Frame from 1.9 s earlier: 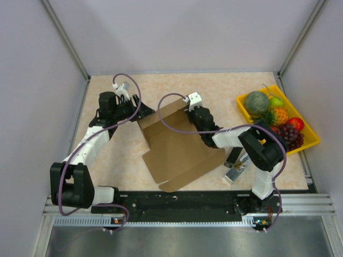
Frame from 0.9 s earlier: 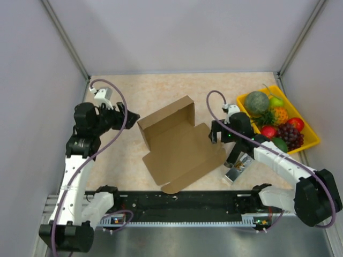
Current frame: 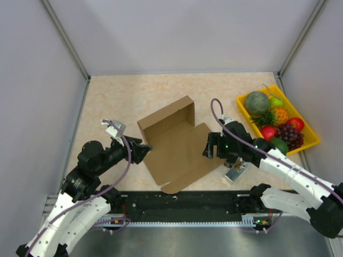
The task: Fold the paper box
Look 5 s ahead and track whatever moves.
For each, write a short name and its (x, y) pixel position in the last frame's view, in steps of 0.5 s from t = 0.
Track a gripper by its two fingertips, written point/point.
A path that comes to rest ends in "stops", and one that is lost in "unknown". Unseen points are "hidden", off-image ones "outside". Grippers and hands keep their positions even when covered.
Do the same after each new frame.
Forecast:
brown cardboard box: (179, 146) (179, 146) (179, 146) (179, 146) (179, 146) (178, 145) (178, 144) (175, 139) (175, 134) (181, 140) (196, 142)
robot's left gripper: (142, 140)/(151, 145) (125, 131)/(138, 135) (137, 116)/(137, 116) (146, 120)/(146, 120) (147, 126)/(147, 126) (141, 114)/(144, 114) (139, 119)/(142, 119) (139, 119)/(142, 119) (137, 116)/(140, 117) stops
robot's right gripper: (204, 153)/(218, 153) (204, 166)/(213, 174) (201, 164)/(208, 173) (202, 165)/(209, 173) (202, 166)/(209, 175) (201, 164)/(206, 173) (202, 167)/(208, 174) (202, 161)/(203, 162) (205, 149)/(205, 149) (218, 138)/(218, 138) (220, 115)/(221, 115)

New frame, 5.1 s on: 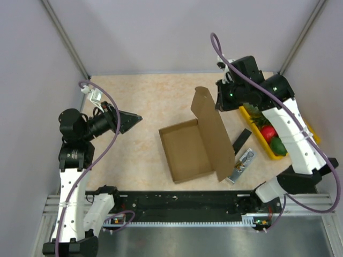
brown cardboard box: (199, 142) (194, 145) (195, 145) (193, 140) (184, 134) (184, 130) (184, 128) stops
robot's left gripper: (137, 114)/(141, 116) (139, 119)/(144, 121) (148, 119)/(154, 122) (142, 117)/(149, 120) (133, 122)/(147, 124) (137, 111)/(147, 115) (146, 108)/(149, 110) stops
robot's right gripper: (217, 107)/(217, 107) (196, 110)/(196, 110) (201, 123)/(210, 118) (200, 111)/(200, 111) (186, 104)/(186, 104) (184, 102)/(185, 102) (183, 101)/(183, 100) (195, 96)/(209, 81) (222, 108)/(235, 98) (218, 108)/(224, 102) (216, 110)/(218, 108)

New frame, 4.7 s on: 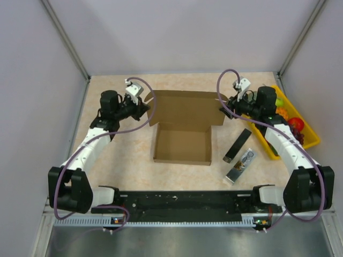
brown cardboard box: (184, 125) (182, 126) (180, 127) (181, 126) (182, 132) (183, 136) (185, 137) (186, 135) (186, 131) (180, 122) (179, 120)
robot's left gripper: (150, 107)/(150, 107) (148, 109)/(148, 109) (150, 111)/(150, 111) (152, 110)/(152, 110) (151, 118)/(151, 118) (155, 123)/(155, 123) (155, 122)/(155, 122) (158, 121)/(158, 121) (157, 113)/(157, 113) (149, 105)/(149, 105) (151, 105)/(151, 105)
robot's right gripper: (219, 108)/(224, 104) (215, 110)/(215, 110) (213, 111)/(213, 111) (210, 108)/(210, 108) (209, 118)/(209, 118) (212, 125)/(212, 125) (212, 125)/(212, 125) (209, 127)/(222, 125) (218, 125)/(235, 123) (209, 109)/(221, 107) (206, 108)/(214, 106)

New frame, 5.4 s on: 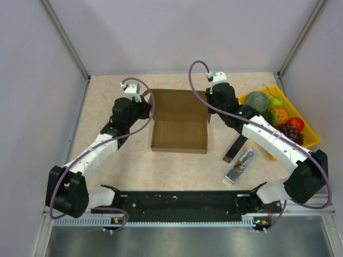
brown cardboard box: (180, 120) (177, 120) (177, 120) (177, 120) (177, 119) (178, 118) (178, 118) (179, 117) (181, 119) (182, 127) (183, 129)
robot's left gripper: (150, 105)/(151, 105) (141, 106)/(144, 106) (142, 100)/(149, 103) (140, 101)/(148, 105) (146, 102)/(150, 104) (149, 102)/(150, 102) (150, 102)/(150, 102) (153, 102)/(153, 102) (153, 107)/(153, 107) (154, 120)/(154, 120) (156, 131)/(156, 131)
robot's right gripper: (209, 102)/(211, 101) (209, 102)/(209, 102) (209, 102)/(209, 102) (208, 101)/(209, 101) (208, 101)/(208, 101) (208, 102)/(210, 102) (209, 102)/(209, 102) (208, 100)/(208, 100) (209, 104)/(209, 104) (209, 116)/(209, 116) (211, 125)/(211, 125)

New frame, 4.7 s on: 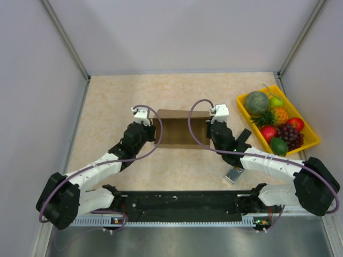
brown cardboard box: (182, 129) (183, 130) (182, 131) (182, 133) (182, 133) (181, 134) stops
robot's left gripper: (155, 127)/(155, 127) (156, 133)/(156, 133) (154, 134)/(154, 134) (154, 134)/(154, 134) (154, 139)/(157, 139) (154, 148)/(160, 149) (167, 132)/(167, 132) (167, 135)/(167, 135) (167, 136)/(167, 136) (149, 121)/(162, 121) (150, 133)/(160, 132)
robot's right gripper: (210, 122)/(210, 122) (210, 130)/(211, 130) (213, 149)/(222, 148) (193, 118)/(202, 117) (172, 126)/(174, 128) (170, 134)/(172, 136) (173, 140)/(176, 141) (183, 141)/(184, 142) (198, 144)/(199, 145) (205, 136)/(212, 137) (206, 152)/(218, 150)

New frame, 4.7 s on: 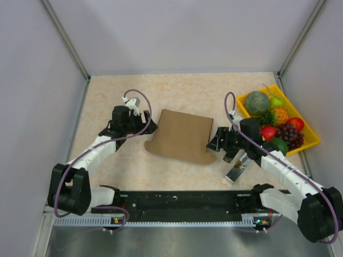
robot's left gripper: (145, 127)/(158, 127) (154, 135)/(160, 135) (152, 135)/(161, 135) (127, 128)/(142, 125) (127, 136)/(142, 130) (131, 134)/(144, 129) (135, 135)/(147, 130) (140, 136)/(151, 131) (145, 134)/(156, 131) (148, 136)/(159, 133) (149, 135)/(160, 132)
robot's right gripper: (207, 146)/(216, 145) (206, 152)/(214, 151) (200, 148)/(208, 146) (183, 160)/(193, 145) (183, 162)/(183, 152) (184, 153)/(184, 147) (184, 152)/(184, 150) (184, 157)/(191, 145) (208, 137)/(220, 134) (203, 143)/(210, 145) (206, 139)/(209, 140)

